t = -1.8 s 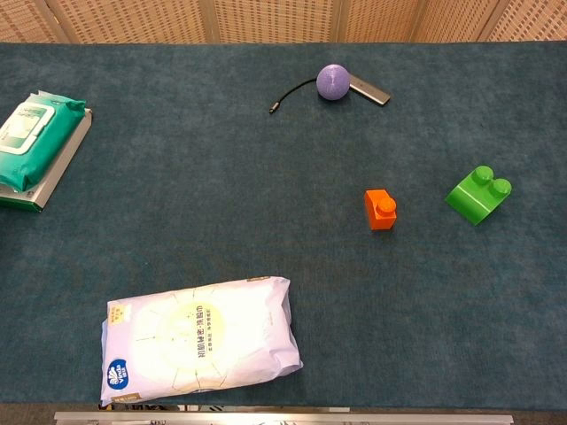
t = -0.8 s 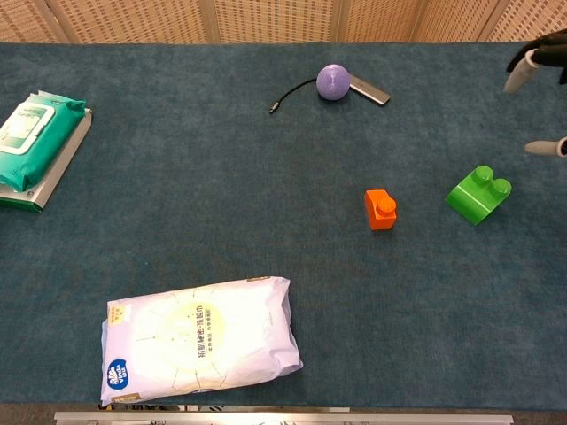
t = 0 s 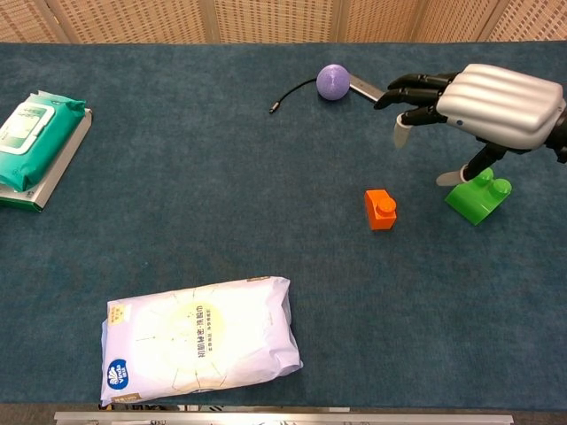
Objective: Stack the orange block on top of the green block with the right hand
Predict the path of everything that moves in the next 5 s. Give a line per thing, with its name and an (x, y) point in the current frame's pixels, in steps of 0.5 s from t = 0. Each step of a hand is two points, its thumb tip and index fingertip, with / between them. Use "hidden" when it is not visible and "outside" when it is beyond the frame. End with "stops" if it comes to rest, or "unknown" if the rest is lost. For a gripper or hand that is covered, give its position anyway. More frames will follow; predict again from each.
five-fingered robot hand: (439, 182)/(400, 145) (431, 191)/(391, 163) (429, 200)/(386, 177) (430, 204)/(386, 187) (423, 207)/(380, 194) (410, 209)/(368, 197) (398, 208)/(360, 199) (394, 210)/(357, 203) (391, 211)/(356, 207) (394, 211)/(363, 206) (394, 206)/(366, 199)

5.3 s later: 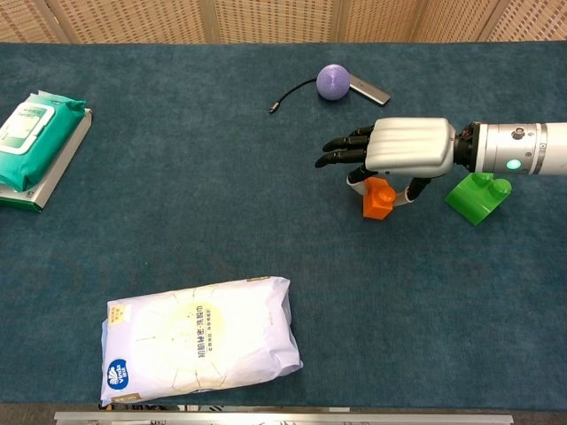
orange block: (378, 197) (388, 178) (408, 165) (419, 164) (427, 164) (441, 163) (451, 171) (455, 185) (459, 216) (462, 225) (470, 227)
five-fingered robot hand: (392, 201)/(366, 193) (403, 184)/(375, 171) (424, 172)/(398, 155) (434, 171)/(410, 153) (441, 171)/(419, 152) (453, 171)/(435, 150) (462, 180)/(446, 158) (467, 194)/(451, 172) (469, 225)/(453, 204) (472, 233)/(457, 215) (480, 235)/(463, 216)

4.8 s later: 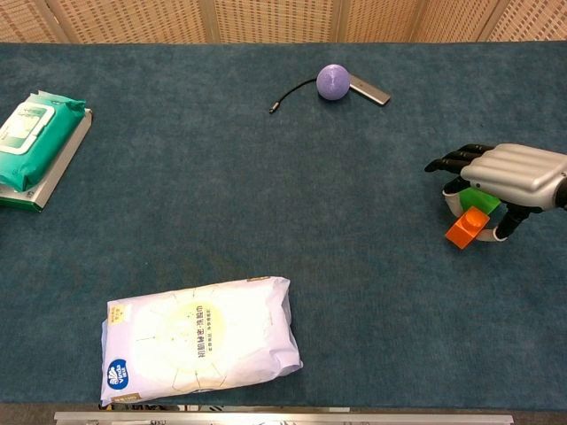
orange block: (467, 228) (477, 227) (493, 221) (503, 219) (506, 197) (511, 169) (518, 154) (510, 154) (507, 155) stops
green block: (478, 195) (481, 193) (489, 187) stops
five-fingered robot hand: (477, 236)/(461, 216) (486, 235)/(469, 215) (501, 229)/(485, 209) (511, 227)/(495, 207) (515, 208)/(501, 184) (518, 182)/(509, 155) (522, 167)/(519, 140) (515, 167)/(512, 140) (511, 167)/(508, 141) stops

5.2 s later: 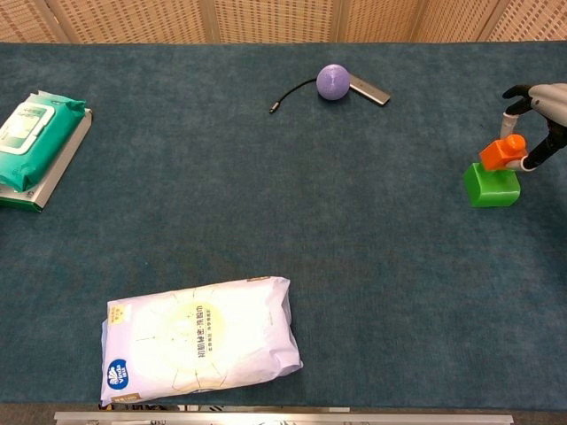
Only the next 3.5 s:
orange block: (503, 153) (502, 158) (501, 158) (496, 162) (498, 166) stops
five-fingered robot hand: (507, 165)/(505, 138) (506, 169)/(503, 144) (505, 171)/(502, 145) (501, 174)/(497, 148) (501, 178)/(498, 153) (515, 184)/(500, 149) (527, 169)/(507, 106) outside

